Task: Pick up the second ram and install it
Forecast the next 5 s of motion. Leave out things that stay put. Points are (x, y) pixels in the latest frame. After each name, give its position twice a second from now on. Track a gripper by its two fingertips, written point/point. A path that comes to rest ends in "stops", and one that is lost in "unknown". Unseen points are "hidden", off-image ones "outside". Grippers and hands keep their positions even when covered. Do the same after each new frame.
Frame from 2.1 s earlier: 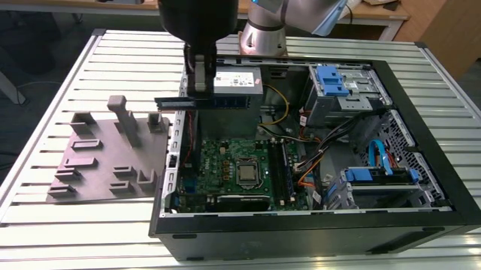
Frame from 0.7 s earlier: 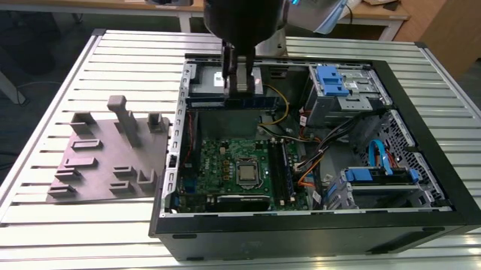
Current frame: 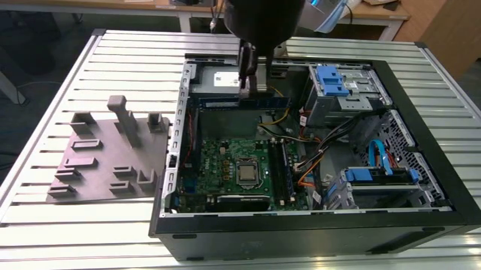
blue RAM stick: (245, 103) (257, 103) (265, 104) (271, 104) (270, 108) (269, 111) (268, 114) (268, 118) (267, 121) (267, 124) (266, 127)
gripper: (245, 102)/(245, 104) (256, 102)/(256, 104) (269, 103)/(269, 105) (270, 103)/(271, 105) (270, 104)/(271, 106) (269, 108)/(270, 110) (269, 112)/(269, 114) (268, 116)/(268, 118) (267, 120)/(267, 122) (266, 123)/(267, 125) (266, 126)/(266, 128)

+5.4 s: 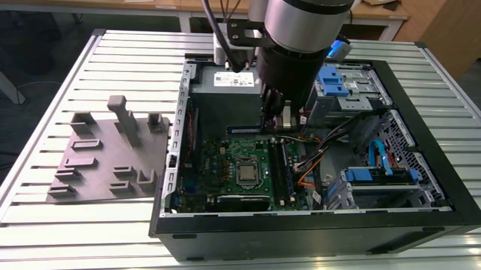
blue RAM stick: (266, 129) (266, 131) (266, 133) (266, 135) (265, 136) (265, 139) (265, 141) (265, 143) (265, 145) stops
gripper: (266, 128)/(266, 130) (265, 130)/(266, 132) (265, 132)/(265, 134) (265, 134)/(265, 136) (264, 136)/(264, 138) (264, 138)/(264, 140) (263, 140)/(264, 142) (263, 141)/(263, 143) (263, 143)/(263, 145) stops

